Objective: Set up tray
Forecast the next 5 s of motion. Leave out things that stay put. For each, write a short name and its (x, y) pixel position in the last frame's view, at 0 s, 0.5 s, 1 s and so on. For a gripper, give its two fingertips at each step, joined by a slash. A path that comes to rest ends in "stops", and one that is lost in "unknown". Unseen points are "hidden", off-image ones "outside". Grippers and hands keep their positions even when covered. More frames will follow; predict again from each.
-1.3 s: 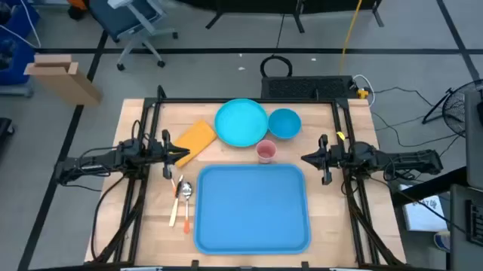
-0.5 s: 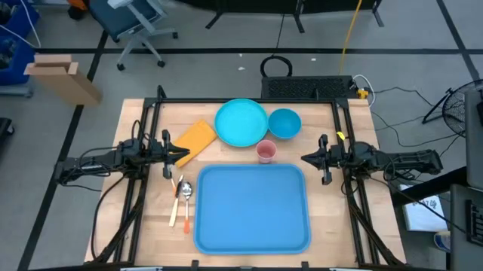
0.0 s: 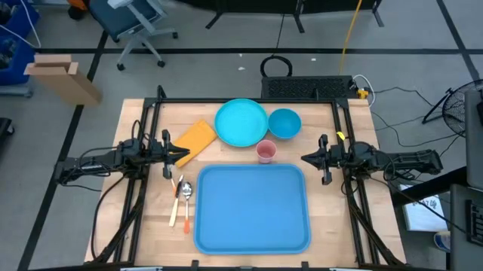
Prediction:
robot's left gripper: (190, 151)/(190, 153) (190, 151)/(190, 153) (190, 151)/(190, 153) (190, 151)/(190, 153) (188, 147)/(188, 149) (192, 115)/(192, 115) (218, 93)/(220, 95) (218, 97)/(228, 107) (217, 102)/(226, 111) (218, 108)/(225, 115) (222, 108)/(223, 109)

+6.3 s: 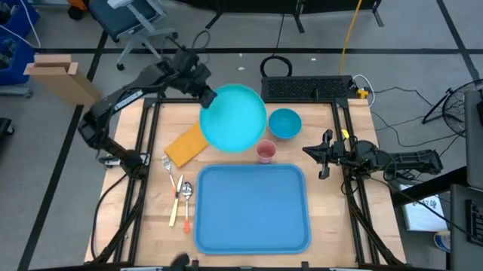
teal plate: (233, 118) (242, 171) (255, 200) (266, 210) (269, 209) stops
robot's left gripper: (218, 96)/(218, 96) (237, 138)/(237, 138) (255, 169)/(255, 170) (268, 177)/(268, 177) (271, 177)/(271, 177) (273, 177)/(273, 177) (275, 178)/(274, 179) (274, 175)/(274, 180) (252, 143)/(252, 145) (230, 138)/(230, 138) (202, 143)/(202, 143)

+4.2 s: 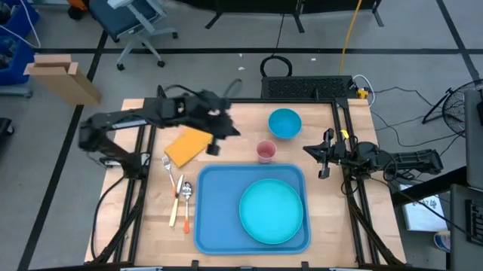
blue bowl: (285, 123) (285, 123) (285, 123) (285, 123) (285, 123) (285, 123) (285, 123) (286, 123) (291, 122) (295, 122) (294, 135)
robot's left gripper: (240, 133)/(240, 133) (220, 141)/(220, 141) (200, 146)/(200, 146) stops
robot's right gripper: (302, 150)/(302, 150) (302, 150)/(302, 150) (304, 141)/(304, 141) (305, 113)/(305, 113) (303, 103)/(306, 100) (293, 111)/(301, 105) (291, 120)/(297, 113) (290, 124)/(295, 118) (293, 122)/(293, 121) (299, 115)/(299, 115) (299, 124)/(299, 124)

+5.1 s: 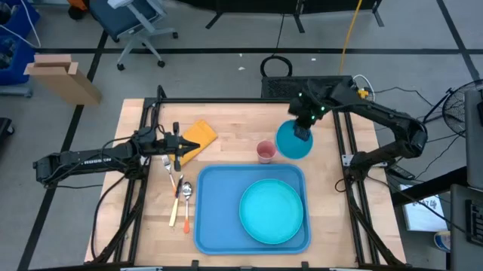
blue bowl: (294, 139) (293, 159) (303, 179) (300, 190) (289, 200) (280, 209) (274, 211) stops
robot's right gripper: (295, 128)/(295, 128) (287, 144)/(287, 144) (296, 162)/(296, 162) (291, 174)/(291, 174) (278, 186)/(278, 186) (276, 192)/(276, 192) (269, 196)/(269, 196) (269, 197)/(269, 196) (270, 197)/(270, 196) (271, 199)/(270, 194) (273, 196)/(272, 188)

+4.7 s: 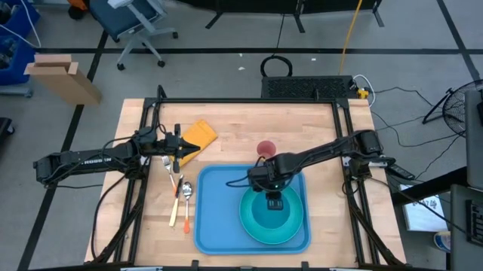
pink cup: (266, 151) (266, 151) (266, 151) (266, 151) (266, 151) (266, 151) (265, 151) (264, 149) (259, 147) (245, 150) (233, 159)
robot's left gripper: (201, 148)/(201, 149) (201, 148)/(201, 149) (201, 148)/(201, 149) (211, 145)/(211, 145) (240, 151)/(237, 160) (260, 155)/(251, 166) (264, 152)/(256, 159) (261, 153)/(260, 153) (257, 150)/(257, 150) (241, 146)/(241, 146) (229, 169)/(229, 169)
robot's right gripper: (271, 199)/(271, 193) (276, 189)/(274, 181) (281, 164)/(281, 164) (289, 159)/(289, 159) (295, 161)/(295, 161) stops

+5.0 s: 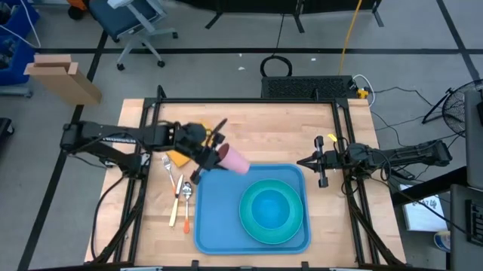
pink cup: (233, 159) hidden hidden hidden hidden hidden hidden (233, 186) stops
robot's left gripper: (229, 169)/(229, 169) (225, 186)/(225, 186) (227, 190)/(227, 191) (227, 192)/(227, 192) (228, 192)/(226, 194) (232, 187)/(225, 197) (209, 180)/(204, 187) (197, 145)/(197, 145) (198, 145)/(198, 145) (196, 142)/(196, 142) (192, 135)/(193, 135)

